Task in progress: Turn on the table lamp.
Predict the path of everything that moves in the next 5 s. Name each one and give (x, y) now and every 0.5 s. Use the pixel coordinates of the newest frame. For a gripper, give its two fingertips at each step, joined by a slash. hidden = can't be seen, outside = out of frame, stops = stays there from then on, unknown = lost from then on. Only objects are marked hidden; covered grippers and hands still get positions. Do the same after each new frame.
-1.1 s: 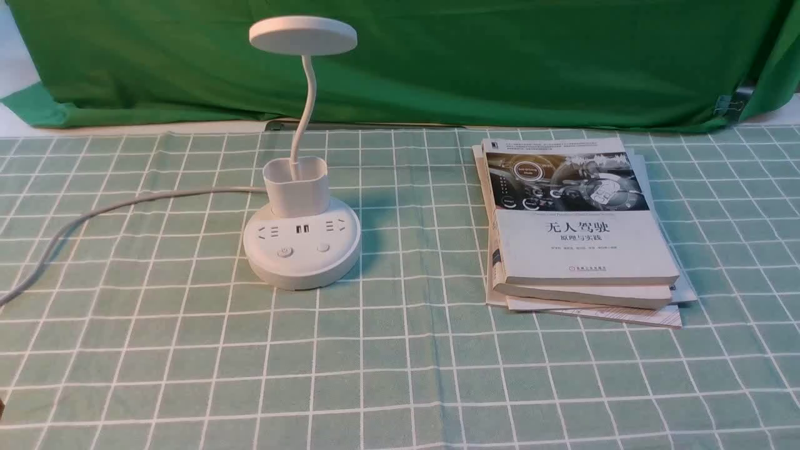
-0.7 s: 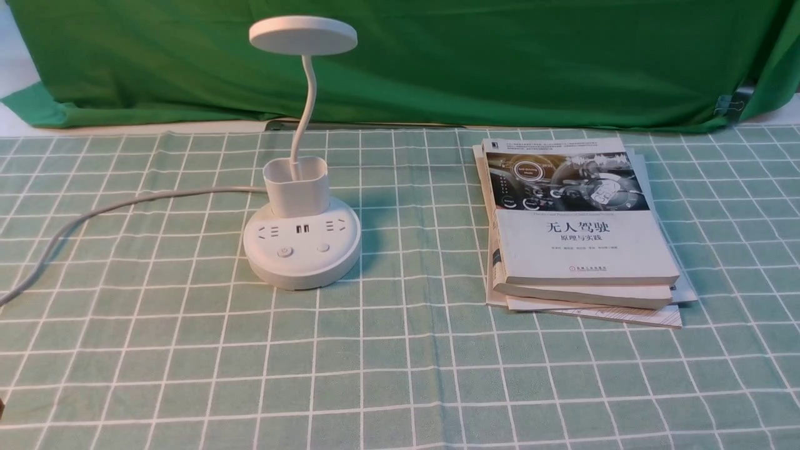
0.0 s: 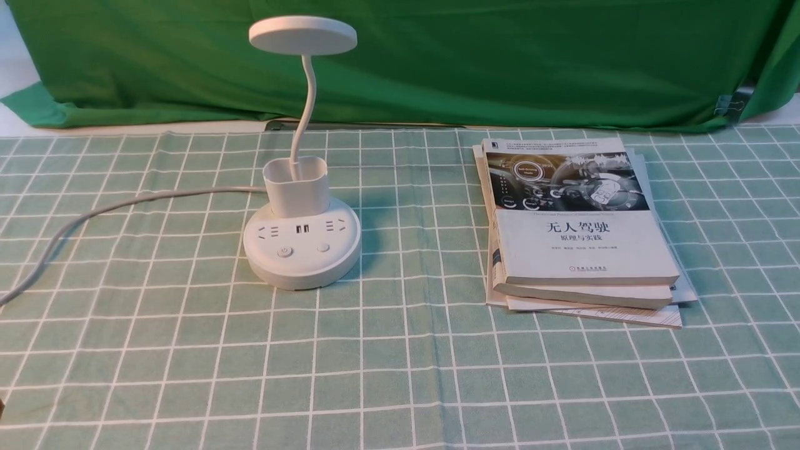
robot's left gripper: outside outside outside (46, 229)/(49, 228) (311, 231)/(311, 231) (336, 231)/(336, 231) (347, 234)/(347, 234) (346, 224)/(347, 224) (344, 241)/(345, 241) (346, 242)/(346, 242) (369, 300)/(370, 300)

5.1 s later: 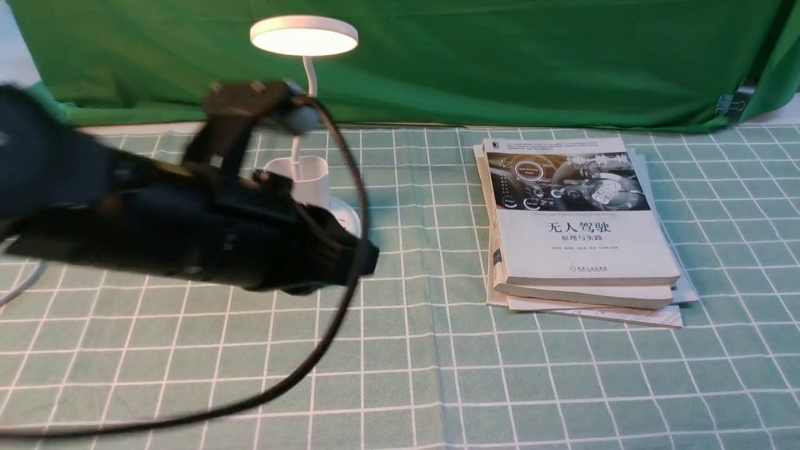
robot's left gripper: (380, 265)/(380, 265) (184, 169)/(184, 169) (65, 144)/(65, 144) outside (8, 405)/(16, 405) (12, 406)/(23, 406) (11, 407)/(25, 407) (10, 407)/(26, 407) stops

